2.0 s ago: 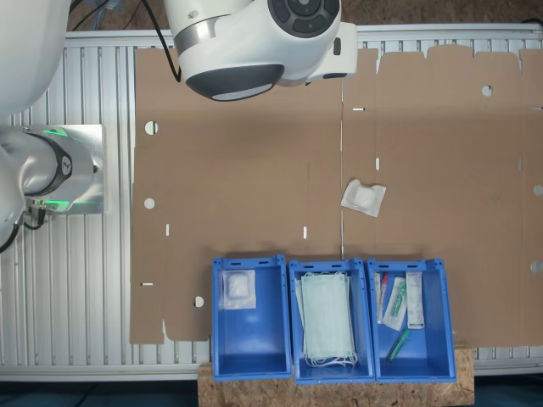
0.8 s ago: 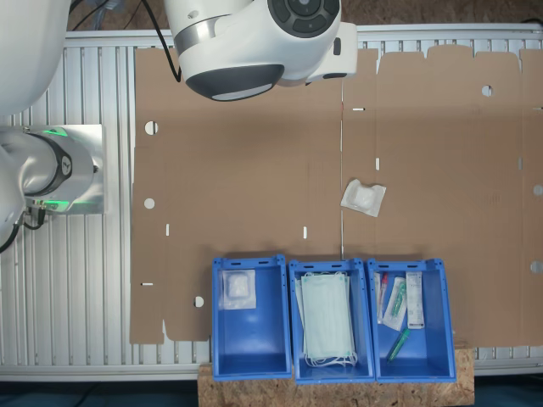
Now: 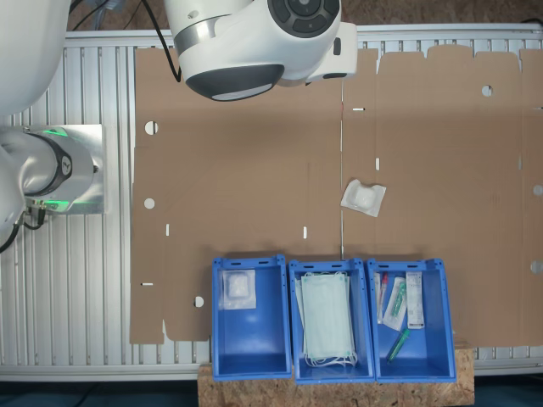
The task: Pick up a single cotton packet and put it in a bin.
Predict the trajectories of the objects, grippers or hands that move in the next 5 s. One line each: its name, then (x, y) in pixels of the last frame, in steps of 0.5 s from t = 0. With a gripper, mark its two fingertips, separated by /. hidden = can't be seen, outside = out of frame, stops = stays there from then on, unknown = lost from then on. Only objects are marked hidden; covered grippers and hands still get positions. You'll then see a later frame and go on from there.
gripper: (306, 82)/(259, 82) (306, 82)/(259, 82) (306, 82)/(259, 82) (306, 82)/(259, 82) (306, 82)/(259, 82) (306, 82)/(259, 82) (306, 82)/(259, 82) (314, 79)/(267, 80) (350, 85)/(302, 87) (384, 121)/(337, 125) (405, 151)/(357, 154)

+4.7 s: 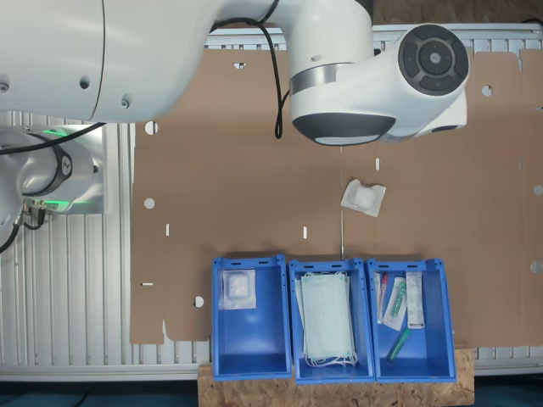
gripper: (393, 133)/(345, 137) (407, 163)/(361, 166) (404, 179)/(362, 181) (391, 185)/(352, 188) (384, 189)/(346, 192) (383, 190)/(347, 194) (384, 194)/(348, 198) stops

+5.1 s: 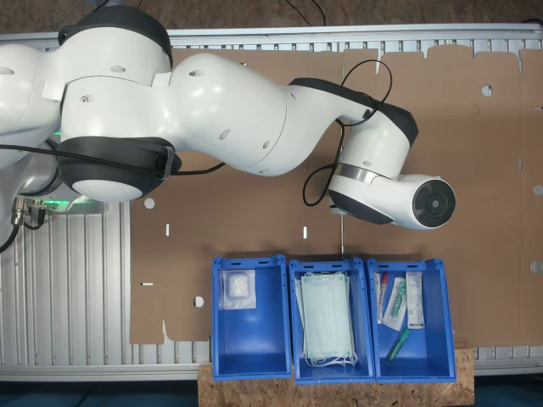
gripper: (383, 195)/(349, 200) (372, 197)/(360, 198) (368, 197)/(365, 198) (368, 197)/(365, 198) (368, 197)/(365, 198) (376, 193)/(373, 194) (390, 180)/(386, 181) (375, 189)/(371, 190) (323, 228)/(319, 229) (283, 271)/(279, 272) (270, 316)/(266, 317)

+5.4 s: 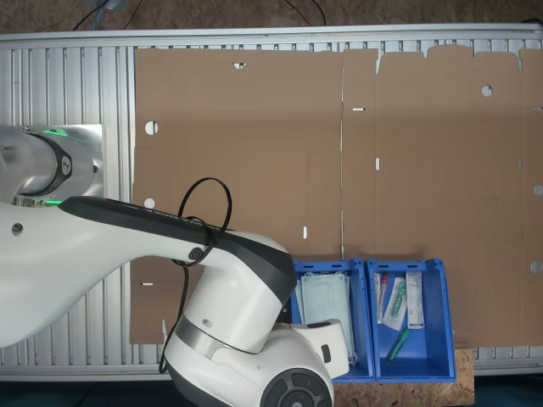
gripper: (272, 332)/(268, 333) (276, 335)/(272, 336) (272, 340)/(268, 341) (271, 342)/(267, 342) (271, 342)/(267, 342) (282, 339)/(256, 345) (291, 337)/(247, 347) stops

